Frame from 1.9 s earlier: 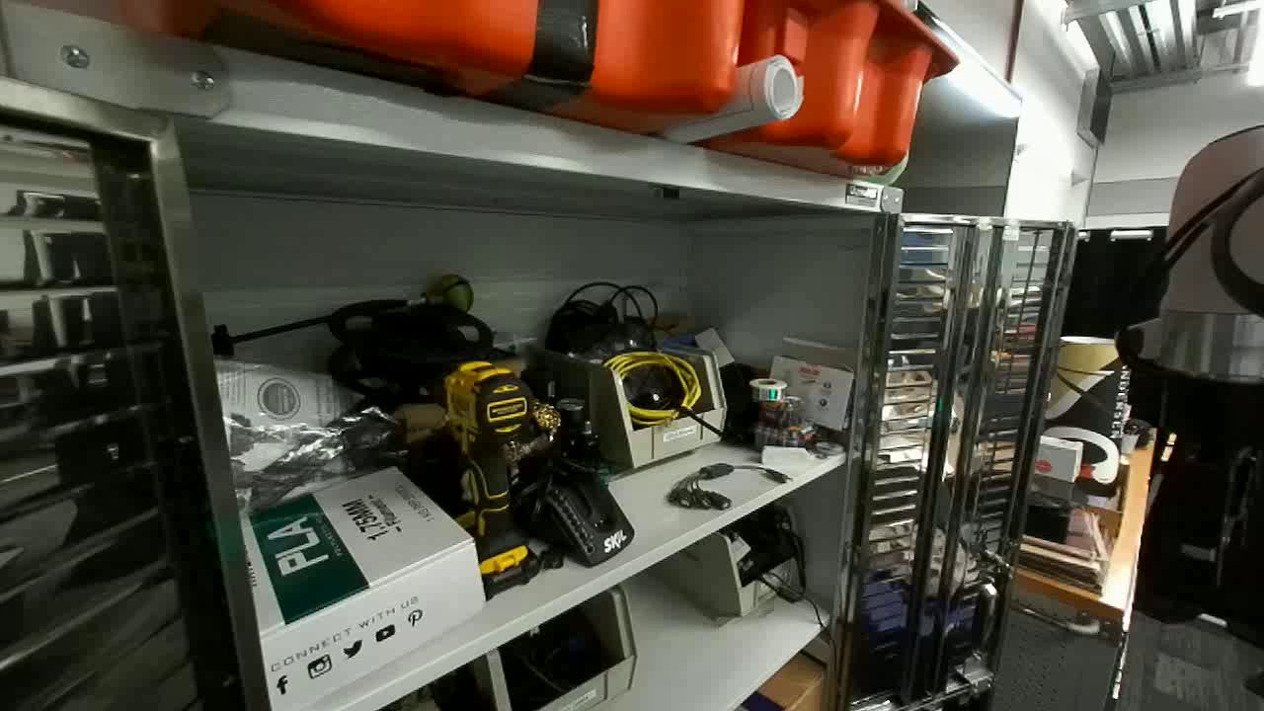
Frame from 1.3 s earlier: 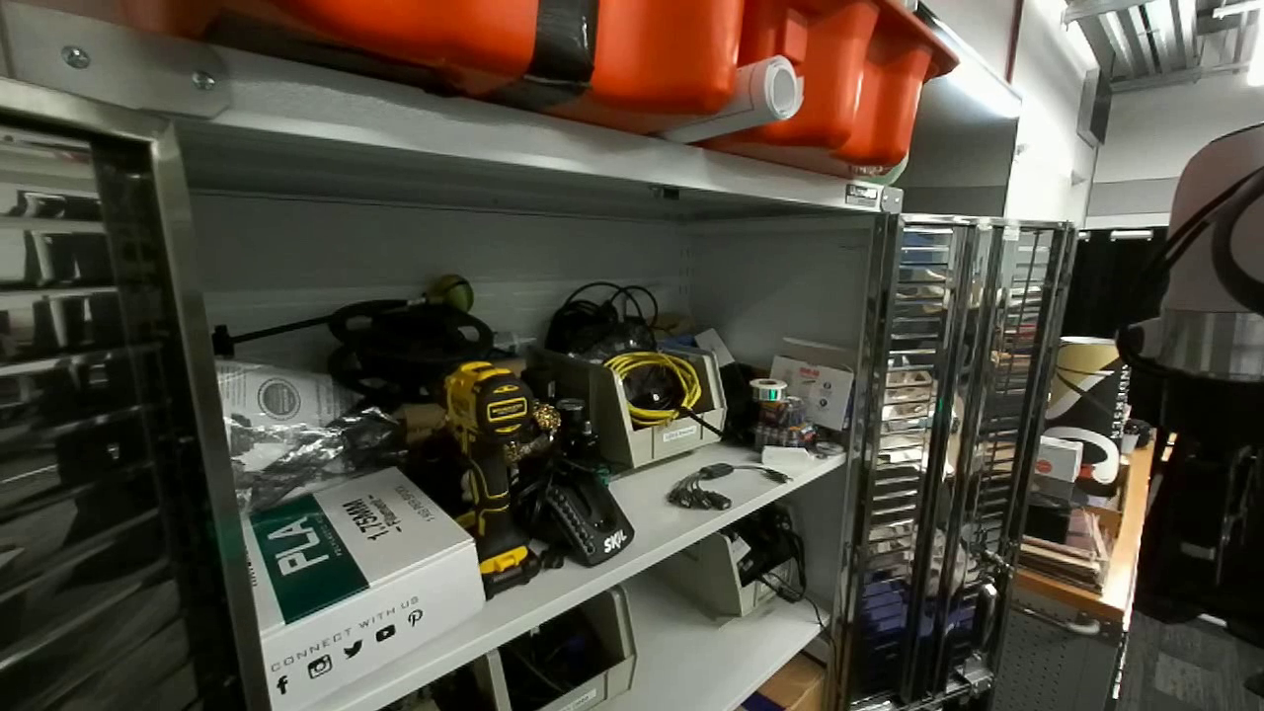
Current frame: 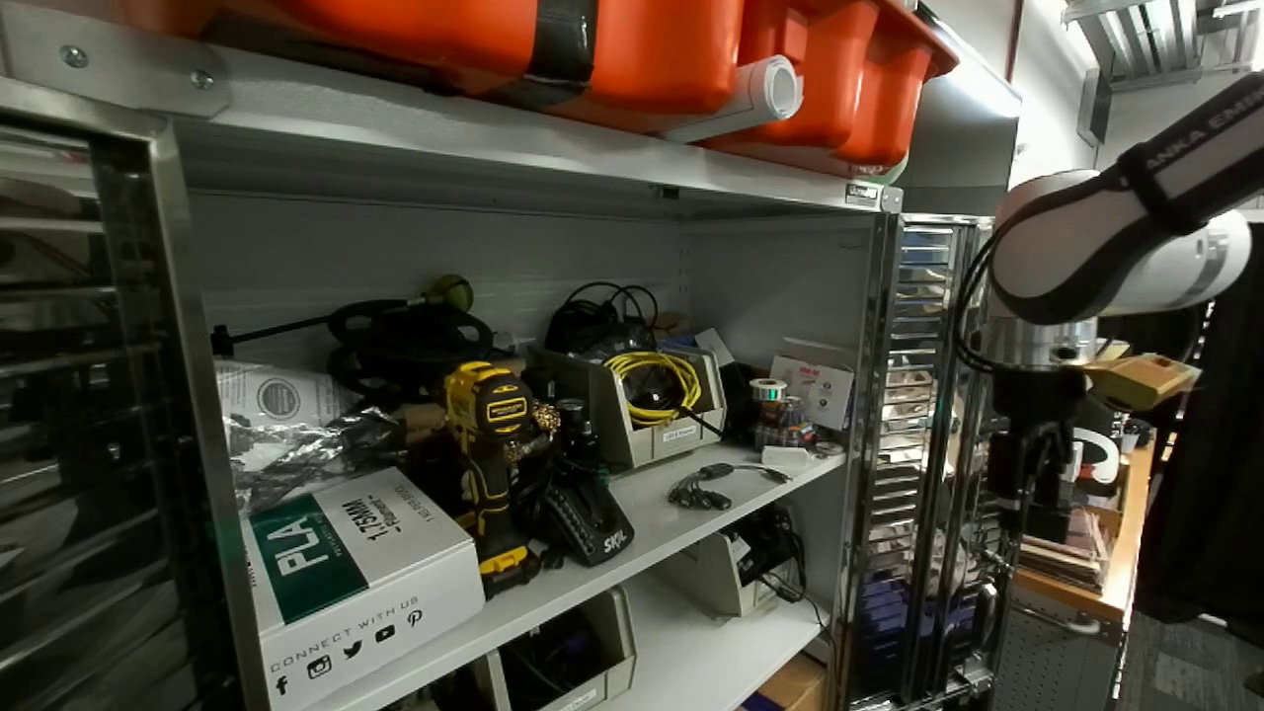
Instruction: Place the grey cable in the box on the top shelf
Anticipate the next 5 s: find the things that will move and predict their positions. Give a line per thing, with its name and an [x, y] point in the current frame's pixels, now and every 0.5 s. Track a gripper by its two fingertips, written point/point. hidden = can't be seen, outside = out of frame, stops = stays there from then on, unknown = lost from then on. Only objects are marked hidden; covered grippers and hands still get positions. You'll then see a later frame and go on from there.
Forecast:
gripper: [1045, 505]/[1014, 530] [938, 497]/[907, 520] [867, 469]/[833, 488] [820, 459]/[785, 468] [797, 459]/[766, 471] [788, 463]/[759, 479] [776, 467]/[754, 480] [767, 473]/[761, 476] [769, 475]/[767, 476] [745, 452]/[742, 454] [710, 442]/[707, 443]

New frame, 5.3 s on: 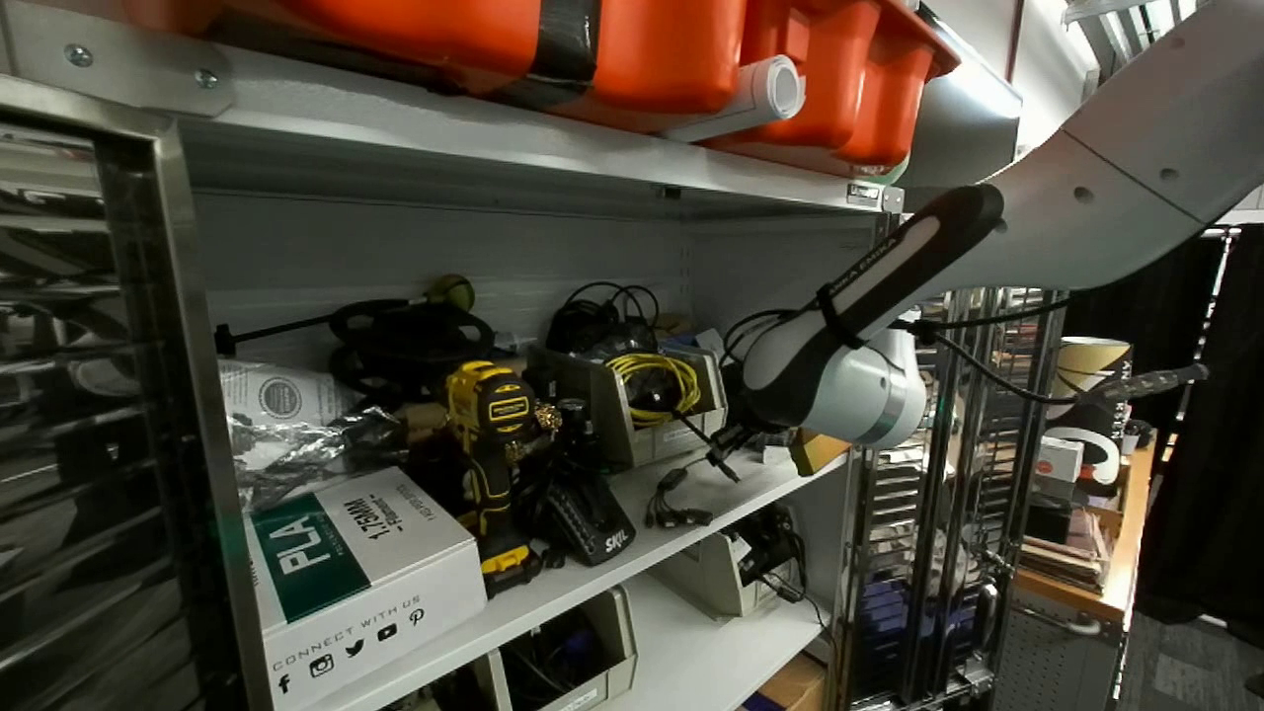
grey cable: [683, 496] [706, 491] [712, 450] [708, 396] [685, 359] [670, 348] [665, 353] [660, 357] [661, 365] stops
gripper: [713, 458]/[710, 460] [768, 461]/[764, 463] [740, 388]/[736, 390] [746, 331]/[742, 332] [723, 290]/[718, 291] [693, 278]/[688, 278] [675, 287]/[671, 287] [673, 318]/[667, 318] [690, 338]/[663, 342] [712, 351]/[670, 361] [706, 384]/[663, 396]

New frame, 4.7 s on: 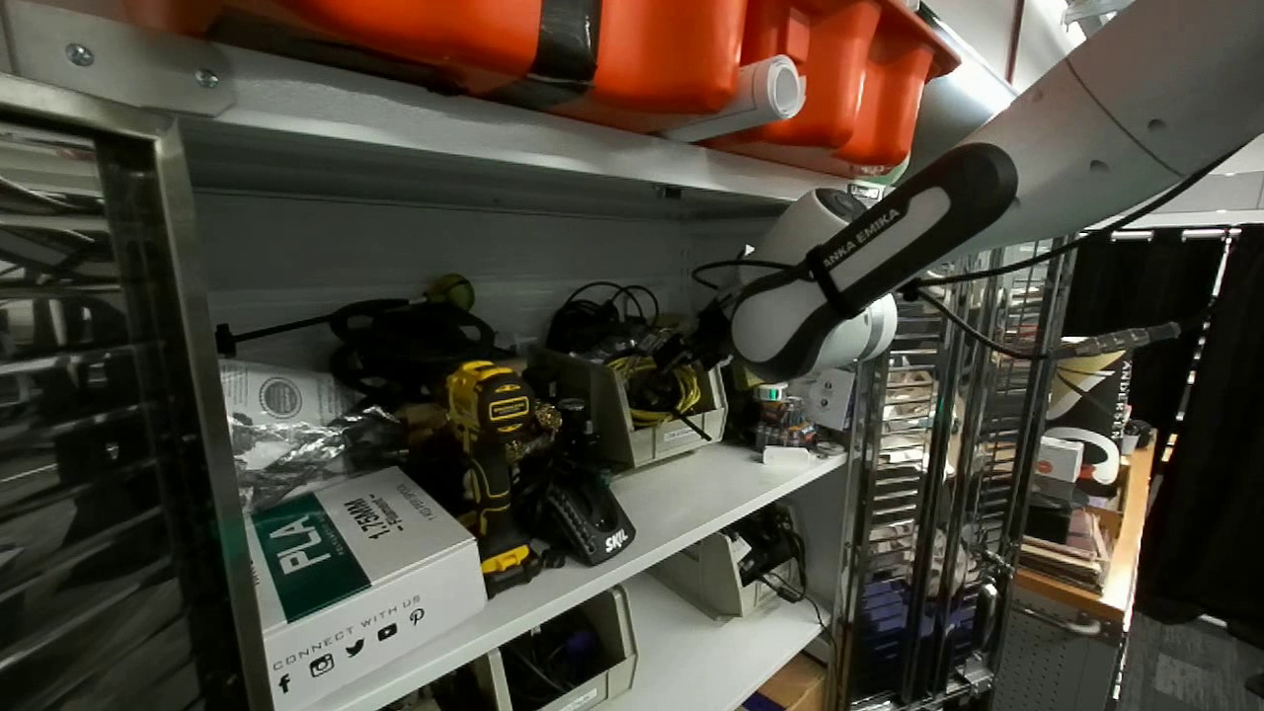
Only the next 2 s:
gripper: [702, 366]/[658, 377] [736, 404]/[693, 419] [841, 484]/[806, 509] [965, 531]/[946, 565] [1073, 534]/[1067, 575]

